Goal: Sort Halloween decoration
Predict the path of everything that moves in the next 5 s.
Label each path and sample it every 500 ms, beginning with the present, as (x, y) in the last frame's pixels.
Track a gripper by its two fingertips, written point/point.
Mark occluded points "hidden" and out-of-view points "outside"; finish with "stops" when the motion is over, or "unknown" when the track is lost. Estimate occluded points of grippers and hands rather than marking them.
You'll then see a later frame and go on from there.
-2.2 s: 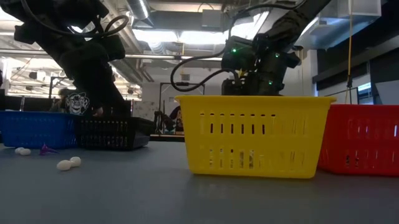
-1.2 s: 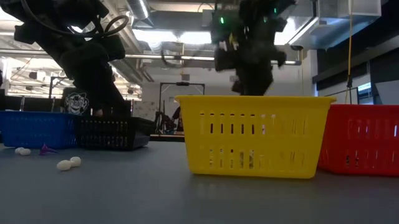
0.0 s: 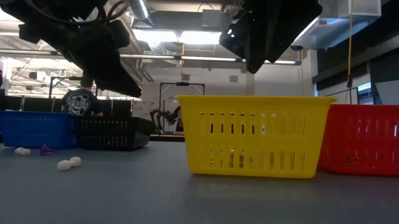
robot's left gripper: (140, 95)/(139, 92) (122, 82)/(115, 75) (35, 62)/(10, 44) outside outside outside outside outside outside outside (59, 91)/(59, 91)
robot's right gripper: (270, 60)/(253, 71) (263, 66)/(247, 75) (263, 66)/(247, 75) (263, 66)/(247, 75) (263, 65)/(247, 75) (263, 65)/(247, 75) (263, 65)/(247, 75) (263, 65)/(247, 75) (263, 65)/(247, 75) (263, 66)/(247, 75) (264, 79)/(250, 85)

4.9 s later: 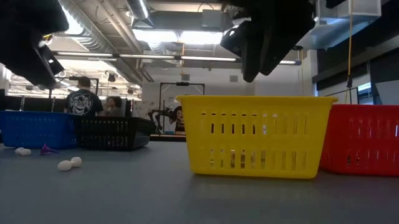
robot's left gripper: (55, 86)/(55, 86) (54, 108)/(54, 108) (55, 110)/(54, 109) (57, 110)/(56, 109) (57, 110)/(56, 108) (58, 109)/(57, 108) (60, 109)/(59, 107) (60, 109)/(59, 107) (60, 108)/(59, 107) (62, 107)/(62, 106) (69, 103)/(69, 101)
robot's right gripper: (263, 75)/(249, 81) (266, 96)/(257, 100) (269, 110)/(264, 113) (282, 138)/(277, 138) (281, 143)/(277, 142) (283, 155)/(279, 152) (282, 155)/(279, 153) (281, 154)/(280, 154) (279, 144)/(278, 144) (263, 119)/(263, 119) (275, 90)/(275, 90)

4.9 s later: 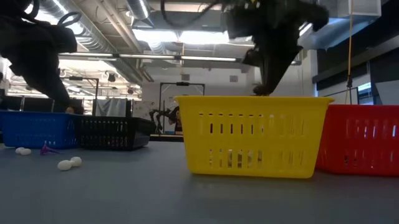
black toy spider: (262, 91) (310, 78) (339, 93) hidden hidden hidden hidden hidden hidden hidden hidden
robot's left gripper: (69, 103)/(68, 101) (70, 103)/(70, 100) (70, 103)/(70, 100) (70, 102)/(70, 100) (97, 51)/(91, 43) (58, 32)/(35, 16) outside outside outside outside outside
robot's right gripper: (269, 92)/(269, 92) (326, 80)/(325, 80) (356, 94)/(355, 94) (360, 92)/(350, 95) (356, 93)/(339, 98) (355, 93)/(337, 98) (351, 92)/(333, 97) stops

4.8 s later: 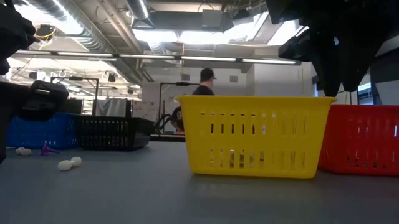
purple plastic decoration: hidden hidden (52, 98) (104, 145) (78, 148) (73, 149) stops
robot's left gripper: outside outside (71, 92)/(63, 90) (132, 94)/(131, 94) (131, 101)/(129, 100) (96, 123)/(86, 118) (88, 136)/(76, 134) (82, 142)/(70, 141) (82, 142)/(71, 141) (78, 142)/(76, 141) (76, 141)/(76, 141)

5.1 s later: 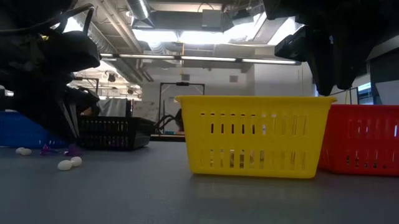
purple plastic decoration: (72, 149) (94, 109) (125, 106) (124, 111) (123, 114) (123, 116) hidden hidden hidden (113, 144) (113, 144)
robot's left gripper: (76, 140)/(76, 140) (98, 97)/(98, 97) (124, 100)/(124, 100) (123, 107)/(123, 107) (123, 108)/(123, 108) (123, 108)/(123, 107) stops
robot's right gripper: (343, 90)/(326, 95) (344, 90)/(327, 95) (320, 98)/(309, 102) (273, 104)/(269, 106) (228, 100)/(228, 103) (231, 129)/(231, 129) (233, 138)/(232, 137) (233, 144)/(232, 141) (237, 153)/(236, 150) stops

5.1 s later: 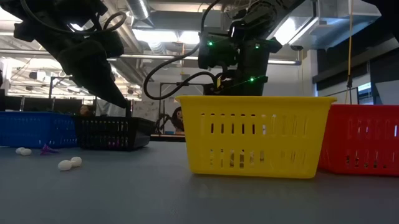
robot's left gripper: (126, 106)/(126, 105) (125, 106)/(125, 105) (125, 106)/(125, 105) (125, 106)/(125, 105) (126, 106)/(126, 105) (126, 106)/(125, 105) (126, 106)/(125, 105) (126, 106)/(125, 105) (128, 104)/(128, 103) (132, 100)/(132, 99) (132, 100)/(132, 99)
robot's right gripper: (237, 153)/(237, 153) (236, 147)/(235, 146) (229, 140)/(228, 138) (222, 143)/(222, 141) (226, 151)/(225, 149) (226, 151)/(225, 150) (228, 145)/(228, 144) (216, 107)/(216, 108) (220, 90)/(218, 92) stops

